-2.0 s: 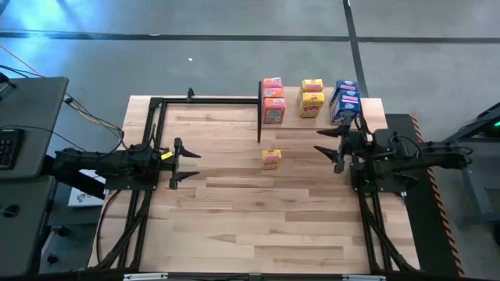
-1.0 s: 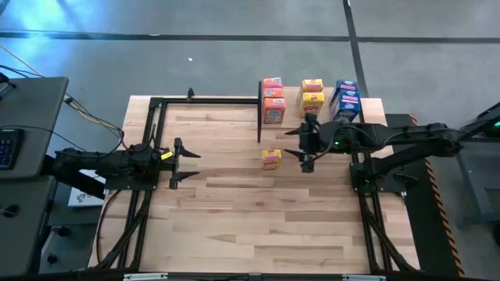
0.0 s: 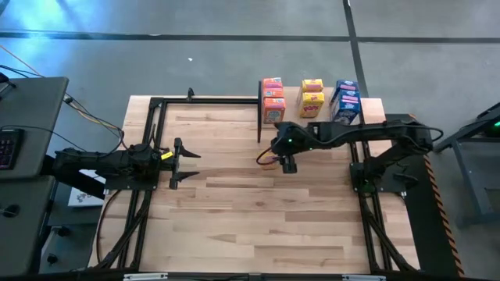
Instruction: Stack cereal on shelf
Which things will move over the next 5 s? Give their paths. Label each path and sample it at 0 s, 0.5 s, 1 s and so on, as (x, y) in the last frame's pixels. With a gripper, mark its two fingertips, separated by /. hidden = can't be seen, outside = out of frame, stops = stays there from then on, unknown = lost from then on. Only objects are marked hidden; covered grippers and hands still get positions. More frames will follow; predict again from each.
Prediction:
yellow cereal box: (271, 159) (271, 159) (271, 159) (271, 159) (273, 158) (276, 156) (285, 148) (300, 136) (312, 124) (312, 119) (311, 115)
robot's right gripper: (273, 158)/(272, 145) (270, 160)/(269, 148) (271, 161)/(271, 149) (272, 159)/(272, 151) (274, 157)/(274, 149) (276, 155)/(276, 147) (287, 148)/(286, 140) (311, 132)/(311, 123) (318, 125)/(318, 116) (318, 119)/(319, 110) (315, 116)/(315, 107)

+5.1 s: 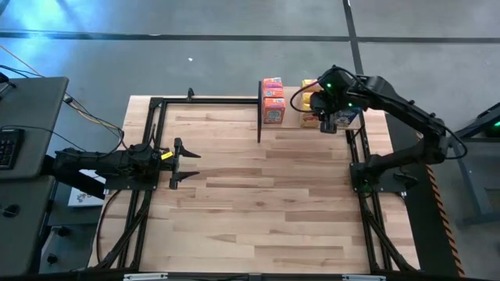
robot's right gripper: (314, 115)/(314, 107) (312, 114)/(313, 105) (313, 113)/(314, 103) (313, 113)/(314, 100) (315, 111)/(317, 97) (320, 118)/(322, 104) (315, 138)/(317, 124) (312, 151)/(313, 137) (309, 158)/(310, 145) stops

